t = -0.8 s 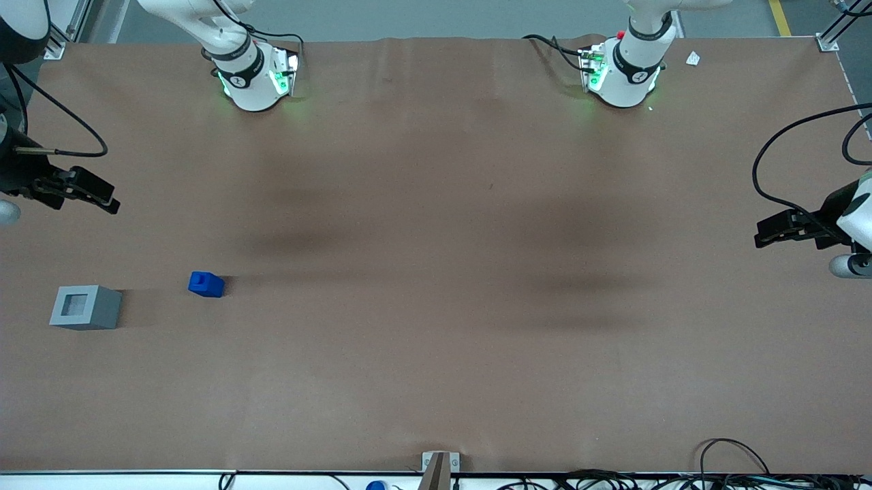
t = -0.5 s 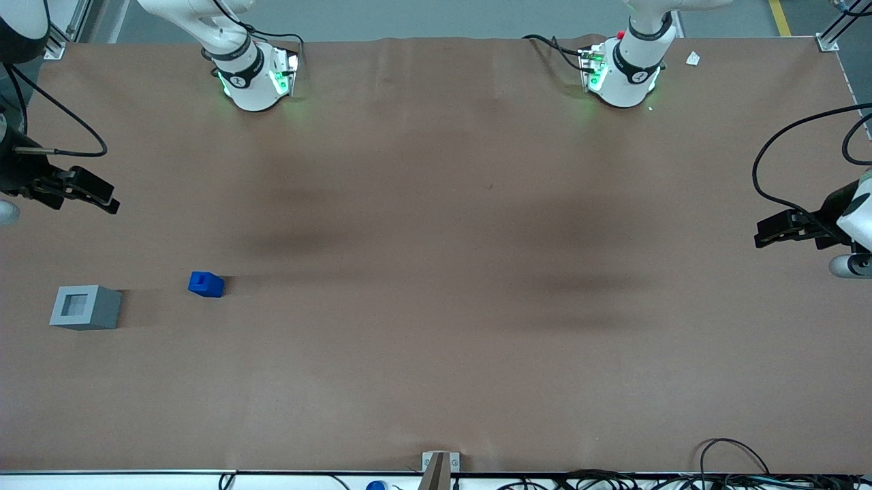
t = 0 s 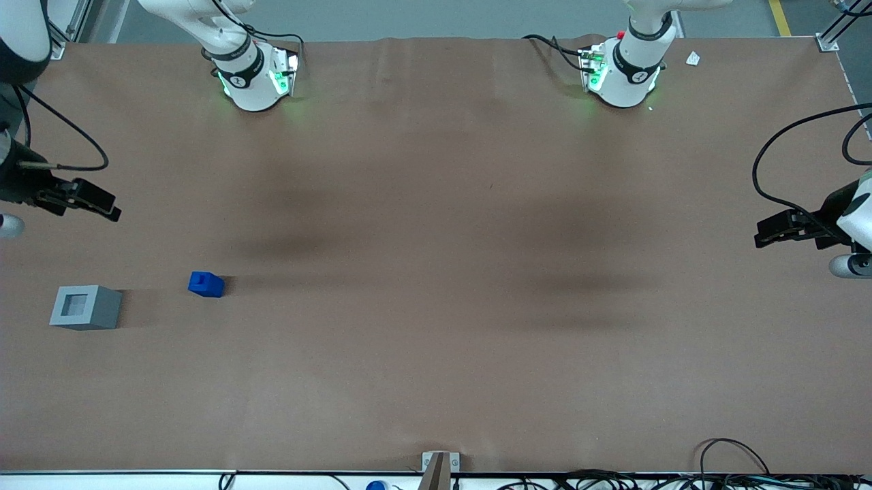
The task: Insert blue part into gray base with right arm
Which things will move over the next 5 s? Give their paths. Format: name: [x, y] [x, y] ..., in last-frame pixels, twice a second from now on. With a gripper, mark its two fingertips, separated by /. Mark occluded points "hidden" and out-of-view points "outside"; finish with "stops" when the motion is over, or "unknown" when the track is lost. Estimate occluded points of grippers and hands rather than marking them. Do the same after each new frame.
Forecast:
blue part: [206, 284] [206, 284] [206, 284] [206, 284] [206, 284] [196, 285] [184, 285] [151, 287] [71, 290] [57, 300] [56, 306]
gripper: [67, 211]/[117, 216] [97, 249]/[141, 255] [139, 263]/[178, 268] [161, 275]/[193, 278] [174, 279]/[204, 281] [185, 282]/[211, 283] [193, 284]/[211, 284] [130, 284]/[151, 285] [53, 287]/[76, 289] [42, 297]/[63, 299] [39, 305]/[61, 306]

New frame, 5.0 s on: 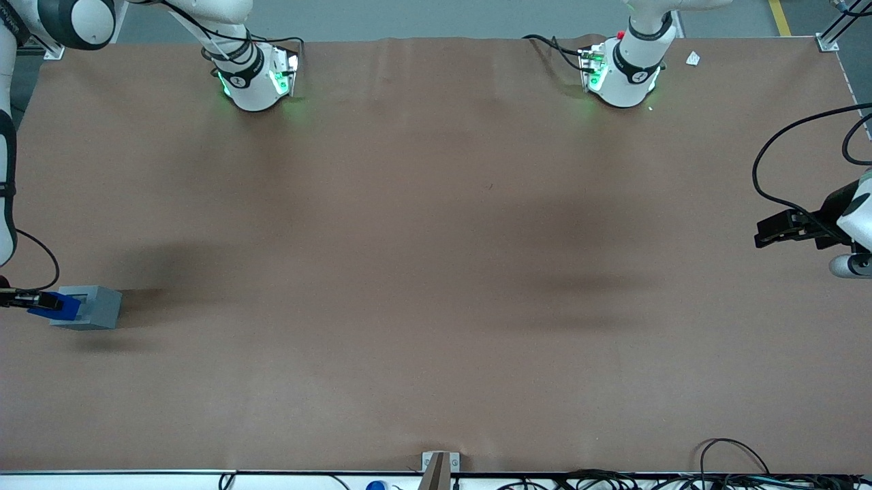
gripper: [39, 304]/[60, 305] [45, 298]/[66, 298] [45, 299]/[66, 299] [45, 303]/[66, 303] [45, 303]/[66, 303] [45, 303]/[66, 302] [48, 300]/[69, 299] [54, 299]/[75, 299] [41, 299]/[77, 298] [10, 276]/[52, 275] [22, 236]/[68, 241]

